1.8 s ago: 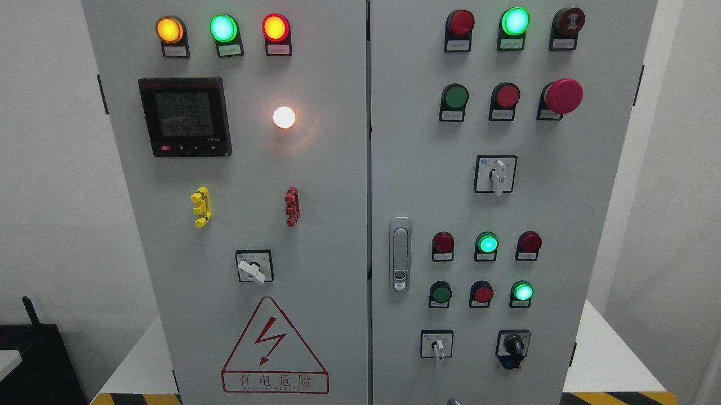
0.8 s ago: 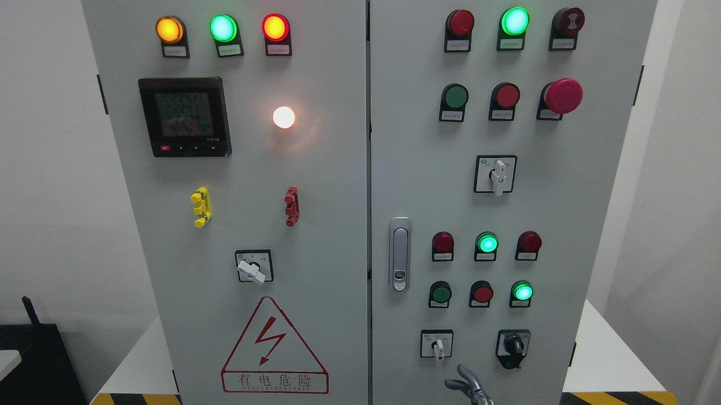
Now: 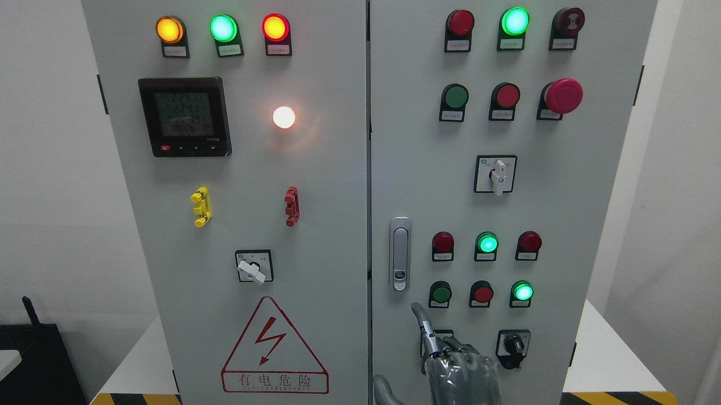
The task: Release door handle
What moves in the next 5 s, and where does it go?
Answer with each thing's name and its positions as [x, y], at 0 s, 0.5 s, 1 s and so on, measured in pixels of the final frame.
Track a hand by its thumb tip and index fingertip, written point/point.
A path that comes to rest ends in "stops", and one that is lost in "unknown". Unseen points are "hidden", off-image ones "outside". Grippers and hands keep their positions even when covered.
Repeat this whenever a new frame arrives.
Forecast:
grey five-fingered robot hand: [377, 377]/[415, 305] [372, 359]/[403, 291] [367, 352]/[398, 287] [369, 348]/[400, 284] stops

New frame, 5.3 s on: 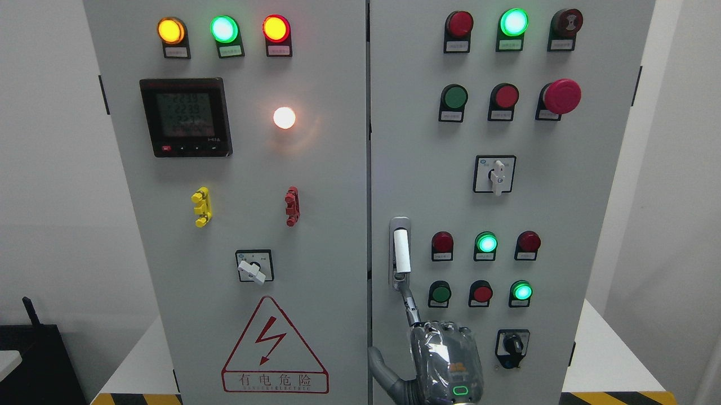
grey five-fingered robot hand: [372, 348]/[401, 282] [372, 345]/[401, 281] [373, 346]/[402, 282] [370, 354]/[400, 290] [374, 358]/[399, 304] [384, 343]/[408, 319] [388, 321]/[419, 327] [388, 306]/[423, 324] [386, 292]/[423, 315] [384, 283]/[422, 309] [385, 277]/[423, 305]

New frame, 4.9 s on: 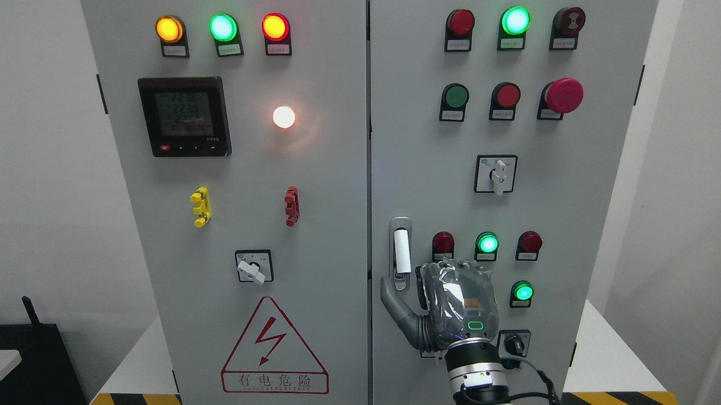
grey five-fingered robot hand: [384, 278]/[422, 305] [387, 275]/[424, 303] [389, 273]/[426, 302] [391, 271]/[429, 300] [394, 270]/[431, 299] [396, 269]/[433, 298] [399, 268]/[436, 297] [403, 268]/[440, 296] [407, 267]/[445, 294] [411, 267]/[451, 293] [416, 264]/[454, 290]

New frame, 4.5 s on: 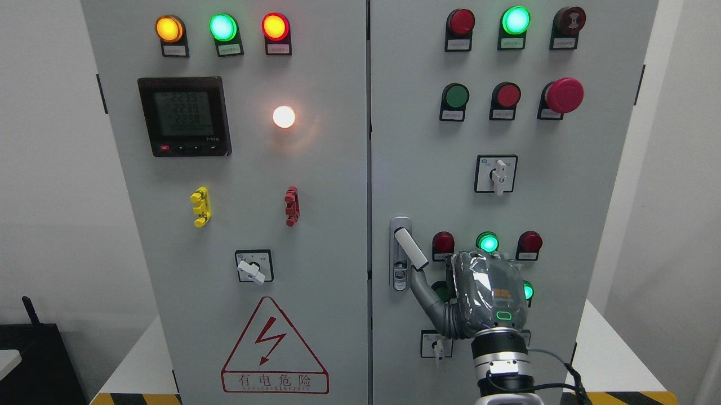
grey five-fingered robot hand: [411, 267]/[451, 292] [416, 264]/[454, 290] [420, 261]/[457, 287] [425, 259]/[461, 285] [426, 254]/[463, 280] [428, 251]/[465, 277] [429, 253]/[466, 281] [430, 277]/[467, 305] [439, 313]/[473, 328] [460, 323]/[482, 302] [474, 322]/[502, 265]

